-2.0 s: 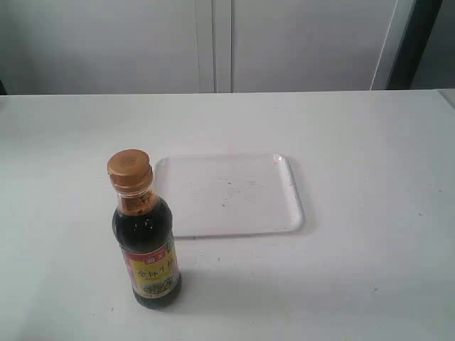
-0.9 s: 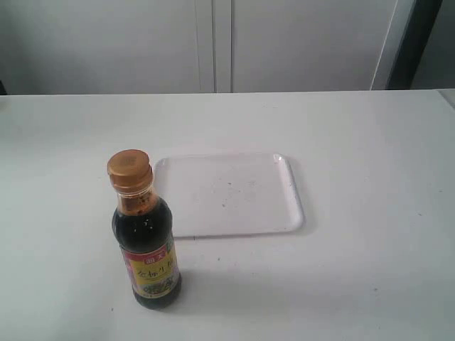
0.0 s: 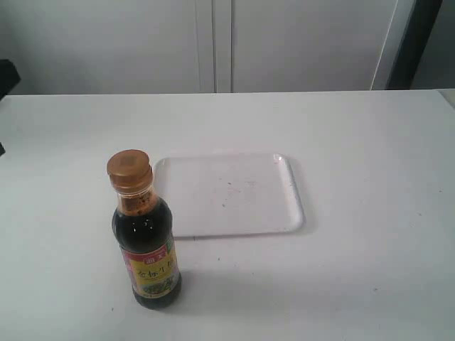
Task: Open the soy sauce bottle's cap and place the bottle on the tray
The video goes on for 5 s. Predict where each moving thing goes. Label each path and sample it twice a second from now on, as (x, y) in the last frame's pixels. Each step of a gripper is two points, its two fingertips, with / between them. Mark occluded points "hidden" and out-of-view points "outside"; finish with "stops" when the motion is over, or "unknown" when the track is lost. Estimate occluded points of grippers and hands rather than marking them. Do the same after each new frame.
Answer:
robot's left gripper: (18, 66)/(21, 67) (94, 82)/(96, 83) (126, 84)/(167, 123) (144, 107)/(190, 149) (140, 136)/(184, 182) (148, 160)/(189, 206) (142, 182)/(183, 231) (148, 212)/(189, 256) (151, 211)/(192, 253) (162, 220)/(188, 252) (163, 220)/(189, 253)

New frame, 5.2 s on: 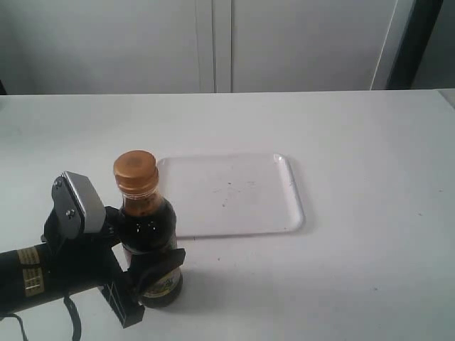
robot's right gripper: outside outside outside outside outside (426, 41)/(426, 41) (351, 78)/(351, 78) (290, 142)/(290, 142) (252, 175)/(252, 175) (221, 168)/(221, 167) (178, 162)/(179, 162)

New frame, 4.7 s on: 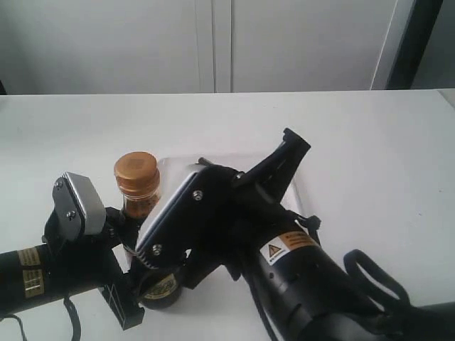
robot's right gripper: (200, 165)/(201, 164) (171, 166)/(171, 165) (162, 161)/(162, 161) (113, 116)/(113, 116) (89, 38)/(89, 38) (176, 113)/(176, 113) (156, 163)/(156, 162) (125, 133)/(125, 133) (134, 126)/(134, 126) (178, 71)/(178, 70) (171, 95)/(171, 95)

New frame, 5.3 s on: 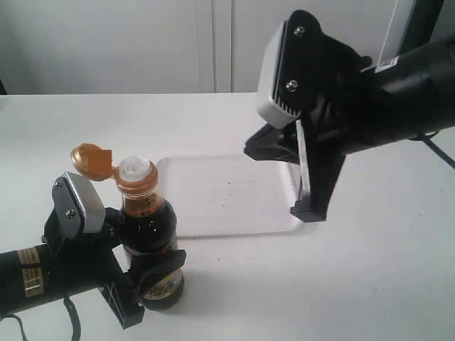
soy sauce bottle with orange flip cap: (148, 231) (148, 231) (150, 214) (153, 181) (171, 141) (191, 123) (212, 130) (224, 144) (225, 144) stops
robot's left gripper: (165, 222)/(190, 255) (165, 222)/(190, 255) (164, 221)/(190, 254) (169, 176)/(198, 202) (186, 119)/(216, 142) (204, 119)/(233, 136) (222, 127)/(250, 144) (228, 137)/(256, 154) (230, 140)/(258, 155) (230, 128)/(265, 145) (231, 104)/(270, 123)
robot's right gripper: (245, 150)/(245, 150) (338, 134)/(338, 134) (406, 131)/(406, 131) (396, 122)/(396, 122) (395, 118)/(395, 118) (389, 116)/(389, 116) (387, 116)/(387, 116) (386, 117)/(386, 117) stops

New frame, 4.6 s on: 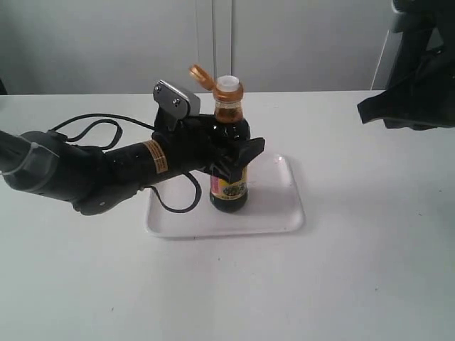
robot's left gripper: (231, 121)/(268, 140) (232, 101)/(271, 121) (229, 74)/(271, 94) (225, 43)/(270, 64) (213, 22)/(253, 39) (169, 39)/(172, 41) (35, 112)/(38, 113) outside outside outside outside
robot's right gripper: (386, 120)/(386, 120) (385, 120)/(385, 120) (385, 120)/(385, 120) (385, 120)/(385, 120) (384, 120)/(384, 120) (379, 120)/(379, 120) (381, 120)/(381, 120) (416, 149)/(417, 149) (436, 125)/(436, 125) outside outside

